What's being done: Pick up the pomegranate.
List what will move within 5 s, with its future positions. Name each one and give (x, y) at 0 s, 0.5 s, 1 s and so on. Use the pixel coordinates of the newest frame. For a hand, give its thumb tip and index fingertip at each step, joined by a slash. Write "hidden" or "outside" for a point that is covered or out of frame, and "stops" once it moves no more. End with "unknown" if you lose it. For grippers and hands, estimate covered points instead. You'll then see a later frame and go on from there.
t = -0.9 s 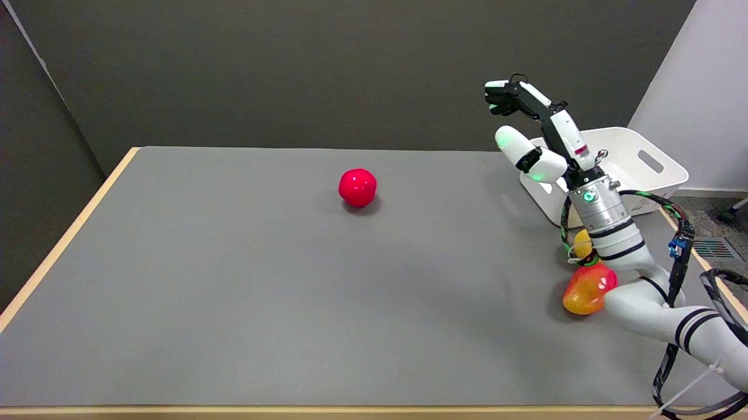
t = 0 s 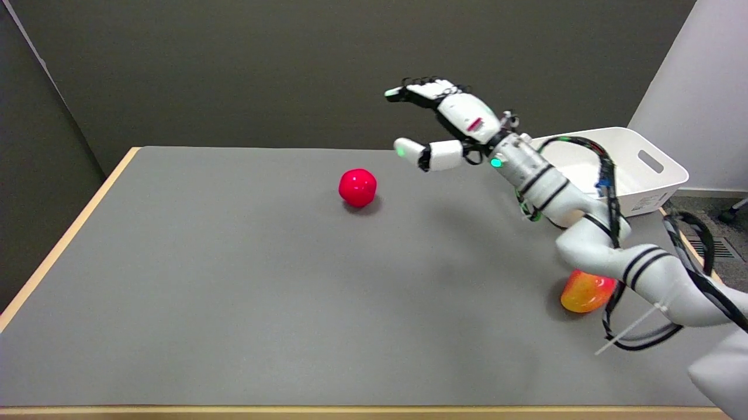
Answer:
red pomegranate: (358, 188) (358, 188) (358, 188) (358, 188) (358, 188) (358, 188) (358, 189) (357, 192) (356, 198) (350, 173) (394, 117)
white five-fingered robot hand: (397, 145)/(387, 94) (360, 168)/(348, 116) (344, 186)/(335, 139) (336, 190)/(330, 147) (337, 198)/(331, 156) (345, 207)/(338, 166) (350, 208)/(338, 171) (352, 212)/(338, 176) (348, 222)/(344, 180) (340, 200)/(338, 152) (378, 146)/(384, 92)

